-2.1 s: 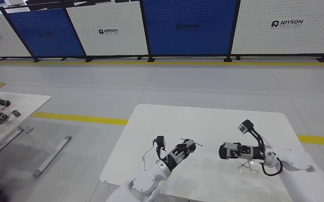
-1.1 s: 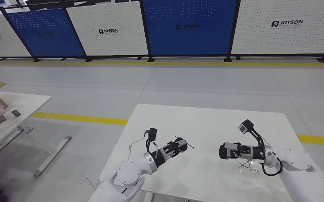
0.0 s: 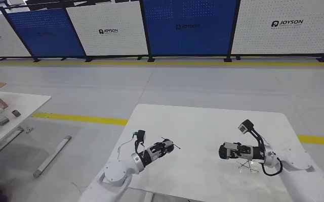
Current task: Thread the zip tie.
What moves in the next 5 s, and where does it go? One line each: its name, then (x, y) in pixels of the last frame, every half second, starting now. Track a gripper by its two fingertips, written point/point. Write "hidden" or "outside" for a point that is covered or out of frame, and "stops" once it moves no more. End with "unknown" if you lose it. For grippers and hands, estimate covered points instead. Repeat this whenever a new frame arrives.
black zip tie: (171, 142) (164, 134) (163, 136) (165, 141) (169, 150) (171, 153) (172, 151) (174, 142) (175, 140) (176, 136) (179, 142)
robot's left gripper: (173, 141)/(173, 141) (165, 133)/(165, 133) (166, 134)/(166, 134) (164, 141)/(164, 141) (172, 146)/(172, 146) (173, 152)/(173, 152) (174, 150)/(174, 149) (178, 141)/(178, 141) (178, 139)/(178, 139) (178, 132)/(178, 132) (183, 142)/(183, 142)

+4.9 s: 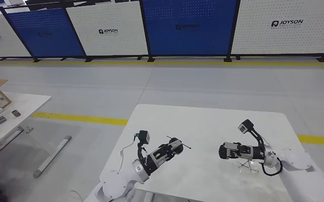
robot's right gripper: (224, 144)/(218, 152) (224, 144)/(218, 152) (224, 144)/(218, 152) (227, 145)/(230, 151) (223, 151)/(234, 157) (232, 153)/(250, 152) (230, 155)/(251, 154) (228, 148)/(253, 152) (230, 149)/(257, 153) (232, 151)/(258, 155) (237, 155)/(254, 158)

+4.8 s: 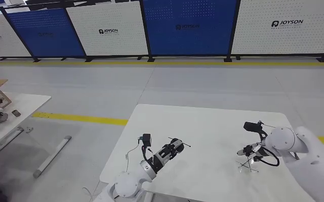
black zip tie: (180, 141) (180, 141) (180, 141) (180, 141) (180, 141) (180, 141) (180, 141) (181, 140) (185, 134) (184, 133) (180, 136)
black zip tie: (249, 163) (249, 163) (249, 163) (249, 163) (250, 157) (249, 150) (245, 145) (242, 141) (239, 138) stops
robot's left gripper: (181, 140)/(182, 140) (181, 140)/(182, 140) (181, 140)/(182, 140) (181, 140)/(182, 140) (181, 140)/(182, 140) (181, 140)/(182, 140) (181, 140)/(182, 140) (181, 140)/(182, 140) (188, 132)/(188, 132) (186, 132)/(186, 132) (180, 135)/(180, 135)
robot's right gripper: (236, 153)/(254, 156) (238, 157)/(255, 160) (240, 158)/(253, 161) (243, 159)/(251, 160) (246, 157)/(247, 157) (247, 153)/(248, 153) (245, 151)/(245, 151) (241, 139)/(241, 139) (238, 135)/(238, 135) (239, 134)/(239, 135) (238, 131)/(238, 131)

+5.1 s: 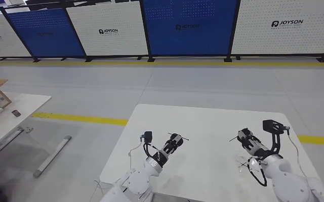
black zip tie: (239, 135) (242, 137) (236, 139) (230, 142) (226, 142) (222, 143) (219, 143) (217, 142) (214, 142) (212, 141) (209, 141)
robot's right gripper: (238, 132)/(238, 132) (244, 131)/(244, 131) (234, 137)/(234, 137) (231, 138)/(231, 138) (227, 137)/(227, 137) (210, 138)/(210, 138) (217, 139)/(217, 139) (219, 138)/(219, 138) (217, 138)/(217, 138) (214, 138)/(214, 138) (208, 135)/(208, 135)

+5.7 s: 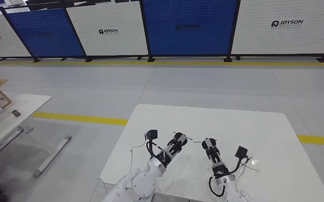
black zip tie: (205, 141) (210, 142) (208, 142) (207, 141) (205, 139) (205, 140) (205, 140) (204, 140) (201, 139) stops

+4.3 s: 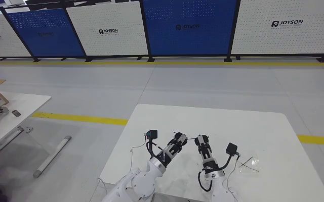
black zip tie: (182, 135) (186, 138) (184, 137) (183, 139) (183, 140) (184, 140) stops
robot's left gripper: (185, 134)/(185, 134) (190, 138)/(190, 138) (186, 136)/(186, 136) (185, 137)/(190, 137) (189, 137)/(190, 137) (190, 137)/(191, 137) (192, 138)/(192, 138) (192, 138)/(192, 138) (191, 136)/(191, 136) (193, 137)/(193, 137) (189, 138)/(196, 137)

